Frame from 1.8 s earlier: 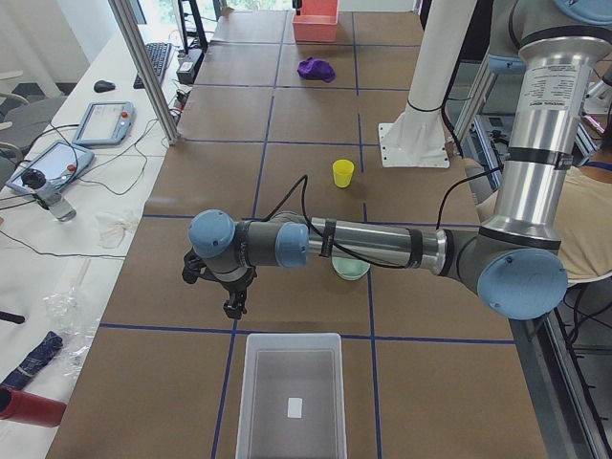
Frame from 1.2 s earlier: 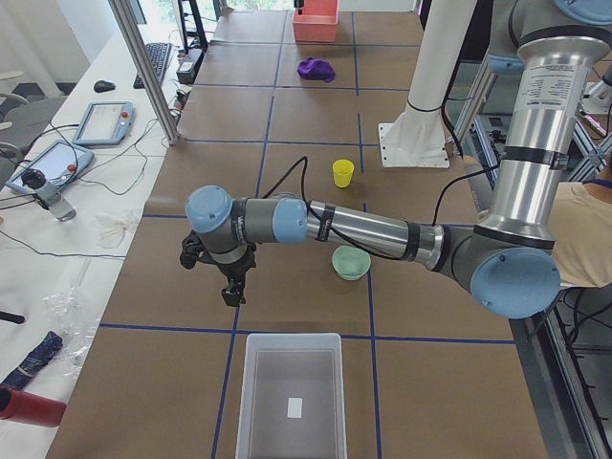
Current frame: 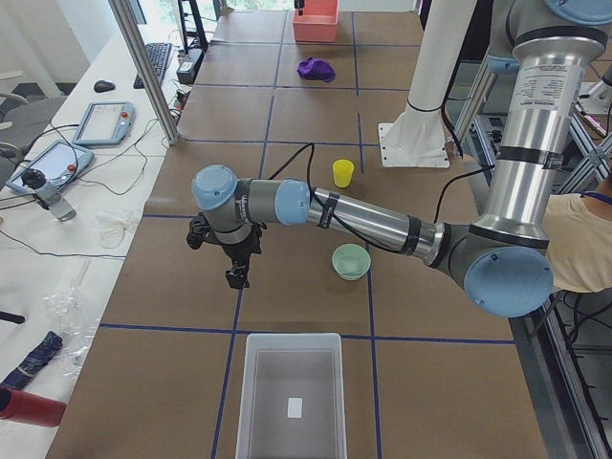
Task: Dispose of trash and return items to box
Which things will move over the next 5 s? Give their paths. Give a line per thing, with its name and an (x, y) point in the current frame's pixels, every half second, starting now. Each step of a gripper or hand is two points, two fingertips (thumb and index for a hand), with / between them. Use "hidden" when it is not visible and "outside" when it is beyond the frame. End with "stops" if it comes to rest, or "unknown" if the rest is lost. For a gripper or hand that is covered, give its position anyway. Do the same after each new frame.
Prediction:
yellow cup: (343, 173) (343, 173) (343, 173) (343, 173) (343, 173) (343, 173) (343, 173) (343, 173) (332, 169) (318, 163) (304, 158)
robot's left gripper: (246, 285)/(258, 255) (250, 252)/(263, 226) (282, 200)/(288, 176) (335, 178)/(335, 157) (353, 185)/(350, 166) (351, 184)/(348, 165) (350, 187)/(346, 169) (347, 190)/(344, 175) (345, 184)/(345, 181) (331, 160)/(331, 160) (299, 171)/(300, 170)

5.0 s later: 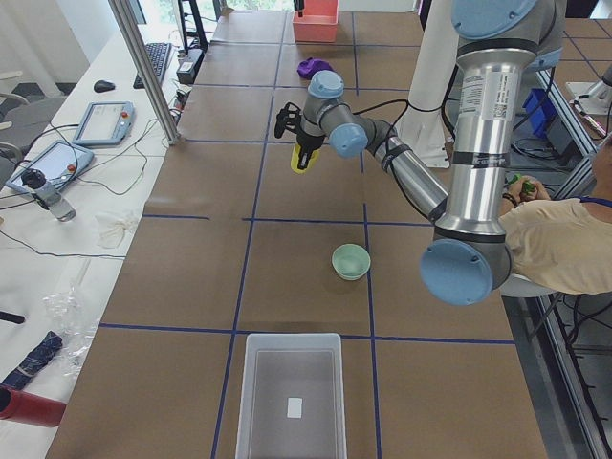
yellow cup: (304, 158) (288, 212) (287, 326) (301, 370) (306, 375) (307, 371) stops
person's hand: (523, 183)/(519, 177) outside (524, 189)/(529, 184) (527, 189)/(531, 183) (525, 187)/(528, 181) (518, 185)/(522, 178) (512, 182)/(516, 175) (524, 175)/(529, 167) (536, 167)/(541, 160) (539, 164)/(543, 156) (541, 160)/(545, 152)
robot's left gripper: (299, 171)/(300, 170) (275, 233)/(276, 232) (269, 348)/(270, 346) (293, 396)/(293, 395) (301, 385)/(302, 384) (304, 382)/(306, 378) (290, 374)/(306, 350) (274, 338)/(291, 306) (258, 308)/(269, 275) stops
robot's right gripper: (301, 18)/(297, 12) (302, 19)/(298, 13) (302, 19)/(298, 14) (302, 19)/(297, 14) (302, 19)/(297, 15) (302, 20)/(298, 16) (303, 26)/(298, 22) (309, 43)/(307, 39) (318, 71)/(319, 65) (321, 73)/(322, 68) (323, 71)/(323, 71)

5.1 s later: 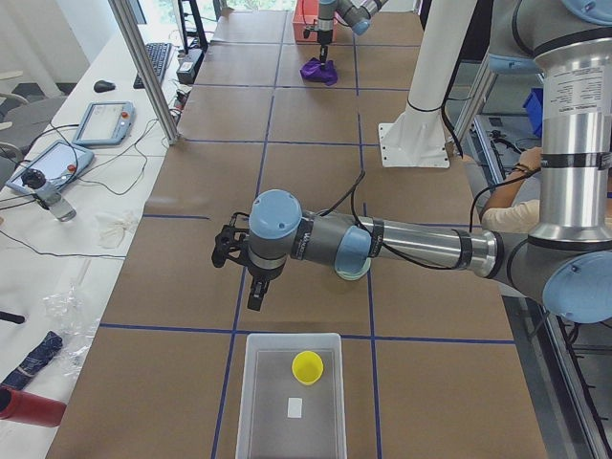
purple cloth: (318, 71) (309, 44) (304, 22) (305, 9) (308, 6) (313, 18) stops
robot's left gripper: (256, 303)/(266, 270) (259, 293)/(269, 260) (261, 285)/(270, 253) (264, 280)/(273, 248) (268, 276)/(277, 246) (279, 271)/(284, 243) (306, 281)/(309, 254) (330, 282)/(336, 256) (341, 285)/(348, 261) (344, 289)/(351, 266) (345, 288)/(350, 270)
robot's right gripper: (323, 70)/(323, 70) (310, 41)/(310, 41) (304, 1)/(304, 1) outside outside outside (302, 1)/outside (302, 3)/outside stops

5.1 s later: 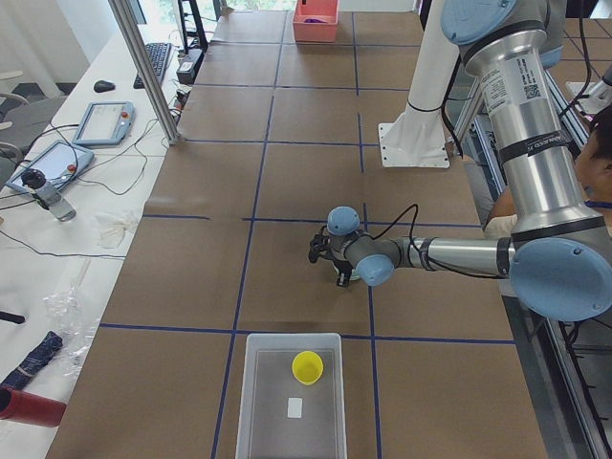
pale green bowl: (351, 262) hidden hidden hidden hidden (280, 404) (301, 437) (308, 425) (306, 429) (303, 433) (303, 434)
robot's left gripper: (345, 287)/(349, 273) (346, 281)/(346, 279) (343, 257)/(343, 256) (321, 267)/(321, 266) (256, 344)/(257, 343) (260, 431)/(262, 430) outside (299, 455)/(300, 453) (287, 457)/(295, 438) (242, 401)/(259, 362) (243, 281)/(254, 250)
robot's right gripper: (304, 6)/(303, 1) (305, 7)/(303, 3) (304, 8)/(302, 3) (304, 9)/(302, 5) (304, 11)/(302, 7) (304, 12)/(302, 7) (305, 13)/(303, 9) (305, 15)/(303, 11) (304, 16)/(302, 12) (300, 16)/(299, 12) (296, 15)/(295, 9)

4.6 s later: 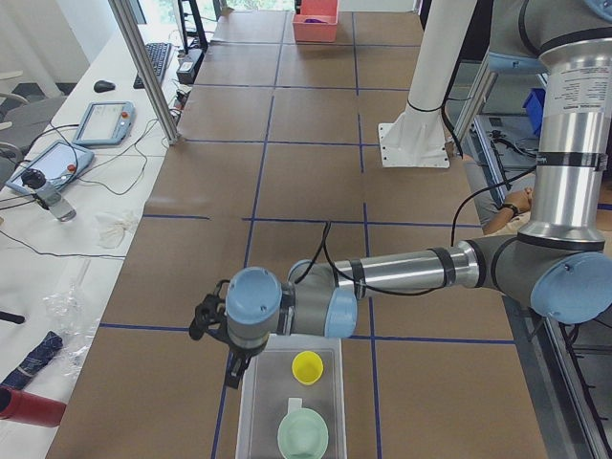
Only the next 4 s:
robot's left gripper: (238, 380)/(254, 342) (245, 271)/(256, 241) (266, 261)/(277, 232) (273, 288)/(286, 259) (272, 311)/(287, 281) (272, 318)/(287, 287) (268, 306)/(284, 276) stops

